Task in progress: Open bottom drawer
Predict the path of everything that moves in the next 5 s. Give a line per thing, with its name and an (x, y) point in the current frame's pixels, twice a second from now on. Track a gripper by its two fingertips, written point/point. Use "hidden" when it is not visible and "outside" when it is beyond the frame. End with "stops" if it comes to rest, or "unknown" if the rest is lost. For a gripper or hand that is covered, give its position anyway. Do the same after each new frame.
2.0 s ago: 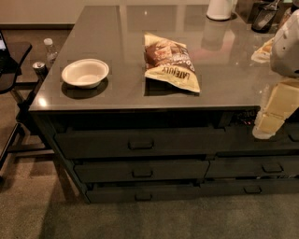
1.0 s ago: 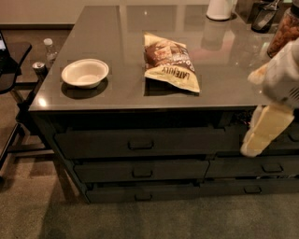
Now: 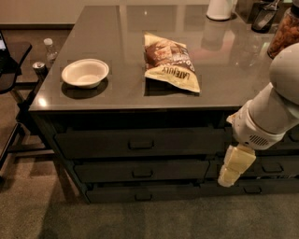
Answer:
robot gripper with yellow fingers: (224, 183)/(228, 120) (211, 204)/(217, 142) (196, 225)/(202, 164) (187, 230)/(192, 175) (178, 235)/(183, 185) (173, 237)/(177, 193) (173, 237)/(177, 194) (165, 237)/(169, 203) (157, 237)/(164, 207) (146, 237)/(153, 204) (142, 237)/(151, 204)

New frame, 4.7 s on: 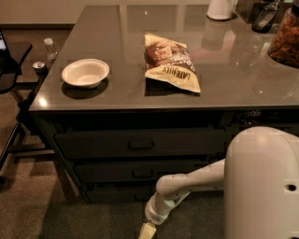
robot gripper with yellow fingers: (142, 237)/(150, 204) (143, 237)/(151, 204) (143, 237)/(152, 205) (143, 237)/(153, 204) (139, 237)/(149, 205) (134, 237)/(145, 204) (133, 237)/(143, 201) (133, 231)/(142, 197) (134, 232)/(142, 197) (134, 234)/(142, 197) (135, 237)/(143, 200)

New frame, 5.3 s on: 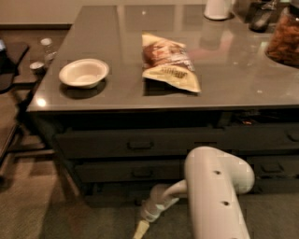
robot gripper with yellow fingers: (136, 237)/(143, 202) (140, 237)/(146, 211) (142, 237)/(149, 212) (139, 237)/(146, 210) (138, 237)/(145, 209) (138, 237)/(145, 208) (140, 237)/(145, 209) (142, 237)/(148, 214) (147, 237)/(154, 226) stops

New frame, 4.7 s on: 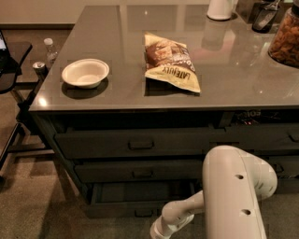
robot gripper with yellow fingers: (146, 237)/(153, 226) (146, 237)/(153, 226) (143, 237)/(150, 223) (137, 237)/(145, 218) (132, 237)/(140, 213) (136, 237)/(142, 213) (139, 237)/(145, 213) (139, 237)/(145, 213) (138, 237)/(143, 212) (138, 237)/(143, 213) (139, 237)/(143, 219)

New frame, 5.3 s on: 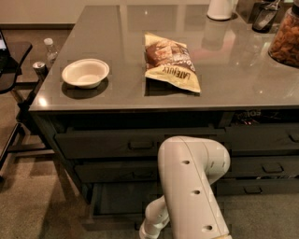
dark gray drawer with black handle: (143, 206) (143, 207) (143, 207) (143, 208) (143, 209) (143, 211) stops
robot gripper with yellow fingers: (139, 237)/(143, 225) (140, 237)/(144, 227) (141, 237)/(145, 228) (142, 237)/(146, 230) (143, 237)/(146, 232) (142, 237)/(146, 233) (141, 237)/(147, 230) (142, 237)/(149, 227) (143, 237)/(152, 216) (142, 237)/(151, 214) (144, 237)/(152, 217)

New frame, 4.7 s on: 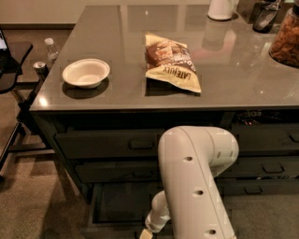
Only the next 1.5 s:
robot gripper with yellow fingers: (142, 237)/(150, 213) (145, 237)/(152, 218) (147, 237)/(154, 224) (149, 237)/(155, 228)

